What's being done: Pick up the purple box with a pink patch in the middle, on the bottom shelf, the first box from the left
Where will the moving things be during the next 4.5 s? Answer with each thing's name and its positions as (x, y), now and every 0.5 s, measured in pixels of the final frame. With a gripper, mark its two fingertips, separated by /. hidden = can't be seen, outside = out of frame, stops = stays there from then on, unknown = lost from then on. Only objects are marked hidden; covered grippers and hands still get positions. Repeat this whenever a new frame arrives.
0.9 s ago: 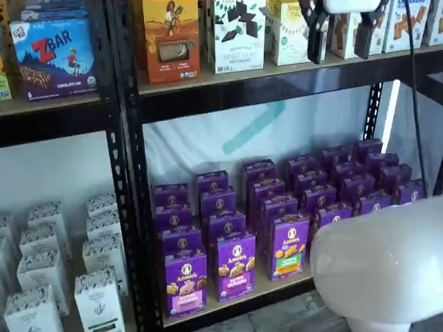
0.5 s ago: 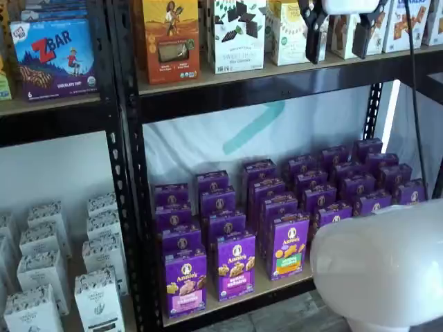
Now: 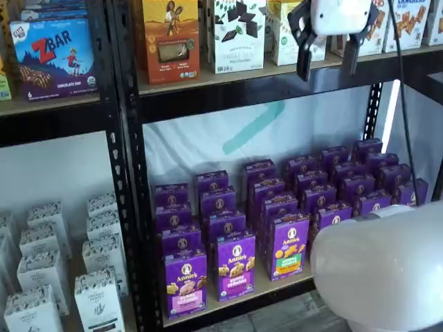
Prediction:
black two-finger gripper: (305, 81)/(349, 75) (287, 116)/(330, 111) (271, 156)/(311, 149) (259, 188)/(298, 181) (248, 219)/(285, 212) (240, 237)/(276, 231) (232, 249)/(267, 243) (226, 253)/(259, 246) (219, 254)/(252, 248) (215, 256)/(246, 250)

